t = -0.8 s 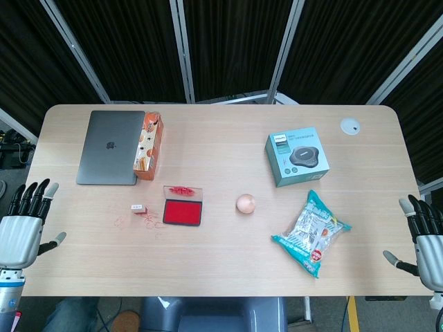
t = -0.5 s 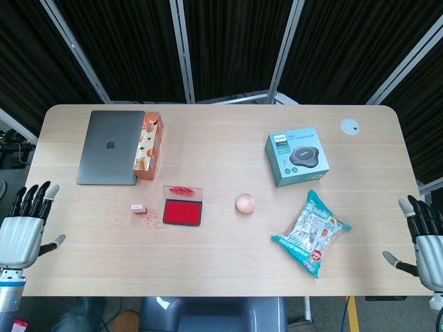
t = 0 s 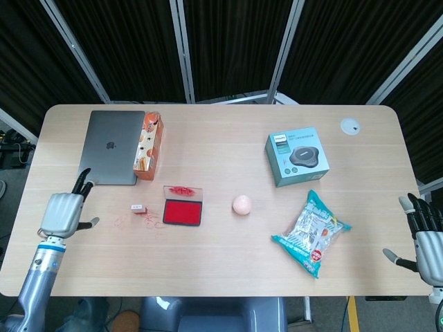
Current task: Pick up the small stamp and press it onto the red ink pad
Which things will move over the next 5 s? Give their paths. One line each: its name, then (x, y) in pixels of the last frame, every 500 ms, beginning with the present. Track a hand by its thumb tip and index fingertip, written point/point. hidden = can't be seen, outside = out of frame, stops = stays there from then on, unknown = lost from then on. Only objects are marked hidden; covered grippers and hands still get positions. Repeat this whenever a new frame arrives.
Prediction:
small white and red stamp: (139, 209) (139, 209) (139, 209) (139, 209) (139, 209) (141, 208) (151, 207) (174, 207) (175, 209) stops
left robot hand: (98, 219)/(93, 182) (123, 214)/(125, 190) (130, 214)/(131, 195) (136, 214)/(137, 199) (138, 213)/(140, 201) (139, 212)/(141, 201) (149, 210)/(149, 201) (172, 211)/(174, 201) (174, 213)/(176, 203) stops
right robot hand: (384, 250)/(401, 198) (385, 249)/(401, 197) (385, 249)/(401, 197) (386, 248)/(401, 196) (386, 248)/(401, 196) (386, 248)/(402, 196) (386, 248)/(403, 196) (391, 246)/(410, 194) stops

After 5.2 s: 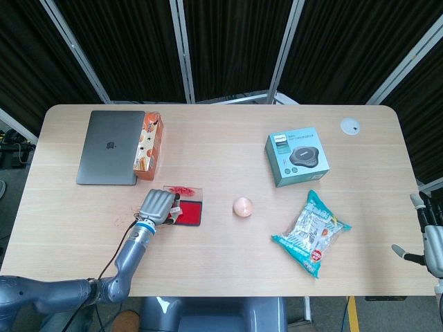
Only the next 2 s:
small white and red stamp: (176, 212) (167, 204) (149, 210) stops
left robot hand: (175, 216)/(178, 205) (167, 208)/(168, 197) (147, 214)/(148, 203) (146, 216)/(147, 206) (146, 217)/(150, 204)

